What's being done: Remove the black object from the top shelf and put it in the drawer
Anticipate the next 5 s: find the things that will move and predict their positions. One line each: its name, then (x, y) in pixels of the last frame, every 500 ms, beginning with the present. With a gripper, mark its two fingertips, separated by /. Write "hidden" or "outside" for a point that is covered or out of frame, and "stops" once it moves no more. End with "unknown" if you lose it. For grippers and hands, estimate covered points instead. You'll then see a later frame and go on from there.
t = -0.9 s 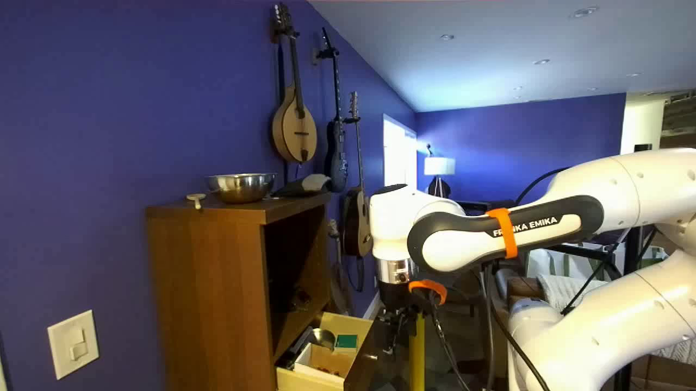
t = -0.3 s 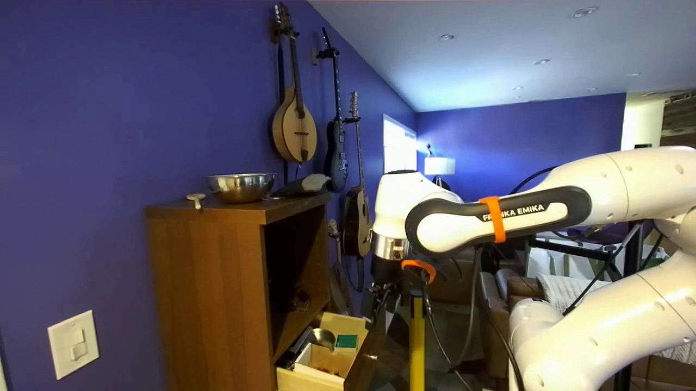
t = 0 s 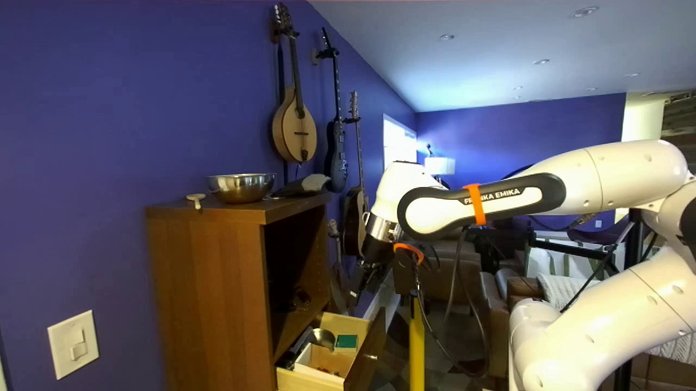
black measuring scoop: (291, 305) (291, 305) (291, 305) (291, 305) (291, 305) (291, 305) (291, 305) (291, 305) (291, 305) (290, 303) (314, 305)
gripper: (370, 290)/(353, 301) (365, 290)/(350, 301) (360, 296)/(345, 308) (334, 313)/(321, 328) (323, 296)/(309, 309) (321, 300)/(307, 310) (314, 305)/(301, 313) (309, 309)/(301, 314) (305, 308)/(300, 311) (302, 302)/(301, 302) (324, 298)/(324, 299)

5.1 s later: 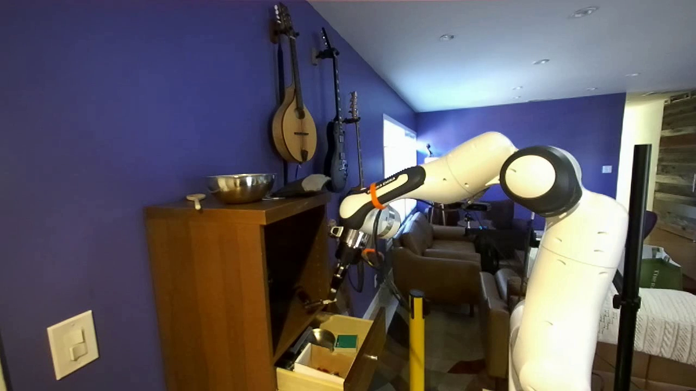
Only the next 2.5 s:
black measuring scoop: (318, 305) (344, 310) (333, 320) (328, 332) (324, 336) (321, 338)
gripper: (331, 298)/(331, 299) (359, 300)/(359, 300) (346, 312)/(346, 312) (340, 326)/(340, 326) (336, 332)/(335, 333) (329, 335)/(328, 337)

